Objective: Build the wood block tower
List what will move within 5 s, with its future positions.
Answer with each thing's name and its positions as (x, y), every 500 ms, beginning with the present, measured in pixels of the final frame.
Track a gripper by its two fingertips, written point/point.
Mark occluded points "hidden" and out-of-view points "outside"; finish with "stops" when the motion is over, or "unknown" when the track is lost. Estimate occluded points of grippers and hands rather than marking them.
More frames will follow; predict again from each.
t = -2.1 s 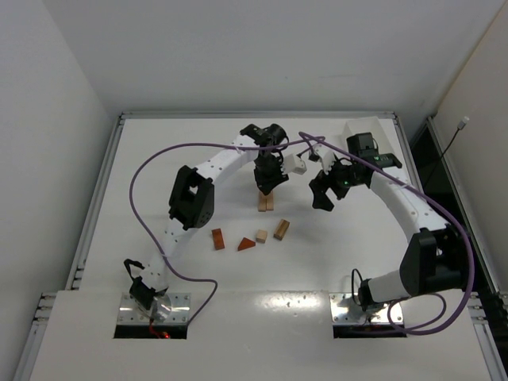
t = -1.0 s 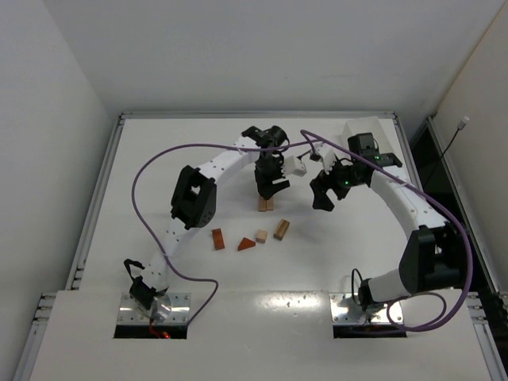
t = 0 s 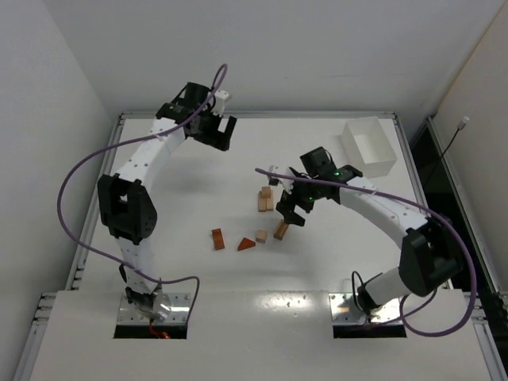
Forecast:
small wooden cube: (261, 236) (261, 236) (261, 236) hidden hidden hidden hidden hidden (264, 187) (262, 195) (261, 198)
robot's left gripper: (208, 139)/(230, 148) (180, 156)/(205, 160) (182, 154)/(207, 158) (183, 154)/(208, 158) (185, 155)/(209, 158) (187, 156)/(211, 160) (187, 156)/(211, 160) (187, 162)/(211, 165) stops
robot's right gripper: (285, 221)/(291, 198) (264, 227)/(271, 206) (259, 234)/(263, 217) (258, 240)/(260, 224) (257, 242)/(259, 226) (258, 243)/(260, 227) (260, 240)/(262, 230) (259, 229)/(261, 224) (258, 186)/(263, 184) (259, 196)/(265, 195) (257, 196)/(263, 196)

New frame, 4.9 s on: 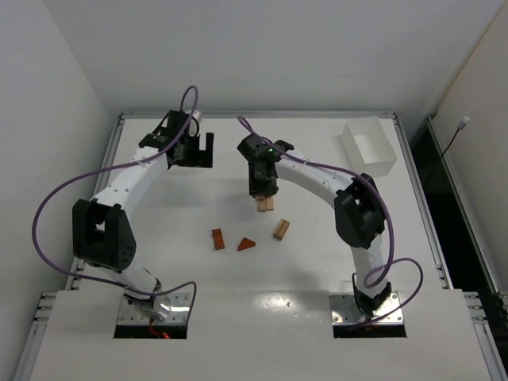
robot's left gripper: (185, 162)/(211, 164) (187, 161)/(212, 163) (188, 161)/(213, 163) (188, 160)/(214, 162) (189, 160)/(215, 162) (190, 160)/(215, 162) (201, 163)/(225, 166) (252, 171)/(252, 171) (263, 173)/(263, 173) (263, 177)/(266, 178) (260, 170)/(263, 173)
robot's right gripper: (256, 196)/(262, 196) (261, 196)/(266, 196) (260, 200)/(266, 200) (263, 201)/(269, 201) (263, 199)/(269, 199) (259, 202)/(272, 202) (259, 195)/(274, 190) (317, 170)/(317, 170) (323, 172)/(323, 172) (323, 173)/(323, 173) (321, 176)/(321, 176)

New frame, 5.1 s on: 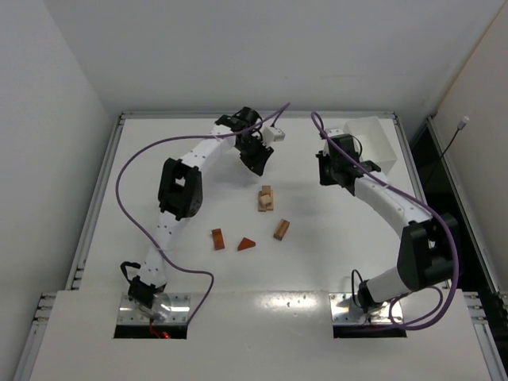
robot's left gripper: (261, 172)/(263, 175) (265, 184)/(266, 188) (265, 176)/(265, 176) (237, 139)/(239, 140) (217, 143)/(231, 146) (215, 143)/(229, 145) (214, 142)/(230, 146) (212, 142)/(229, 145) (214, 142)/(230, 145) (221, 170)/(233, 172) (226, 172)/(235, 174)
robot's right gripper: (321, 177)/(321, 177) (322, 178)/(322, 178) (318, 181)/(318, 181) (286, 216)/(286, 216) (270, 221)/(270, 221) (266, 219)/(266, 215) (265, 217)/(266, 211) (264, 218)/(266, 209) (268, 220)/(268, 220) (286, 199)/(286, 199) (281, 185)/(281, 185)

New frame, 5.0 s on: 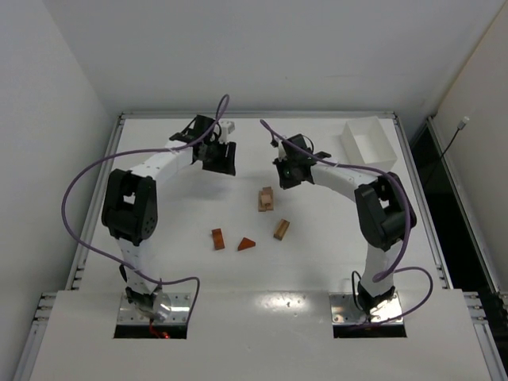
robot's left gripper: (226, 172)/(235, 174) (244, 192)/(244, 192) (250, 197)/(253, 198) (252, 197)/(257, 198) (253, 197)/(260, 198) (253, 196)/(261, 198) (253, 195)/(262, 198) (253, 195)/(263, 198) (253, 198)/(253, 199) (246, 193)/(247, 194) (215, 188)/(236, 191)
robot's right gripper: (281, 185)/(281, 185) (285, 189)/(285, 189) (293, 189)/(293, 189) (296, 189)/(296, 189) (298, 189)/(298, 189) (298, 190)/(298, 190) (297, 190)/(297, 190) (297, 190)/(297, 190) (296, 190)/(296, 190) (288, 183)/(292, 183) (294, 217)/(297, 199)

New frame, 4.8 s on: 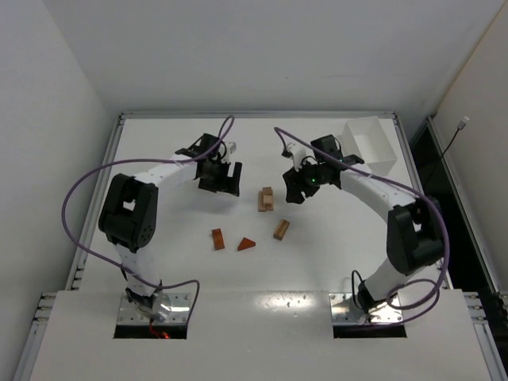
long tan wooden block: (281, 229) (281, 229) (281, 229) hidden hidden hidden hidden hidden (259, 192) (269, 187) (270, 177)
robot's left gripper: (220, 192)/(239, 195) (212, 199)/(233, 202) (214, 204)/(234, 207) (215, 197)/(235, 200) (215, 195)/(235, 198) (215, 196)/(235, 199) (215, 196)/(236, 199) (216, 195)/(236, 198) (205, 192)/(228, 194) (195, 187)/(219, 188) (195, 185)/(219, 186)
robot's right gripper: (287, 200)/(295, 192) (300, 234)/(295, 213) (297, 241)/(286, 220) (291, 235)/(276, 219) (291, 235)/(276, 224) (285, 234)/(274, 227) (282, 236)/(274, 231) (278, 231)/(273, 228) (254, 194)/(255, 189) (264, 184)/(270, 183) (267, 171)/(273, 172)

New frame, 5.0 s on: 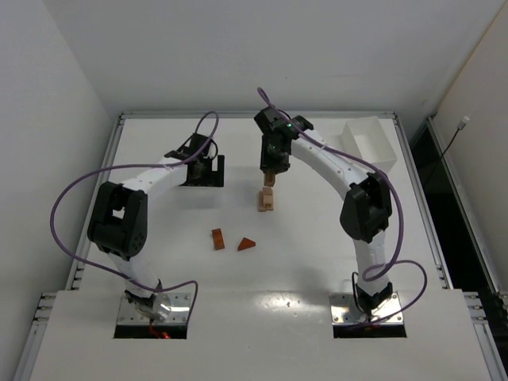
long tan wooden block: (270, 177) (271, 181) (269, 186) (268, 189) stops
robot's left gripper: (195, 185)/(219, 186) (195, 185)/(220, 185) (195, 184)/(220, 185) (195, 184)/(220, 185) (196, 184)/(221, 185) (196, 185)/(221, 186) (197, 186)/(222, 186) (197, 187)/(222, 187) (195, 192)/(219, 192) (209, 210)/(230, 215) (205, 231)/(225, 234)
robot's right gripper: (267, 171)/(273, 172) (269, 177)/(275, 177) (266, 182)/(272, 182) (265, 185)/(271, 185) (264, 185)/(270, 185) (264, 186)/(270, 186) (264, 186)/(269, 186) (259, 196)/(277, 194) (254, 175)/(273, 163) (309, 179)/(333, 164) (327, 187)/(352, 173)

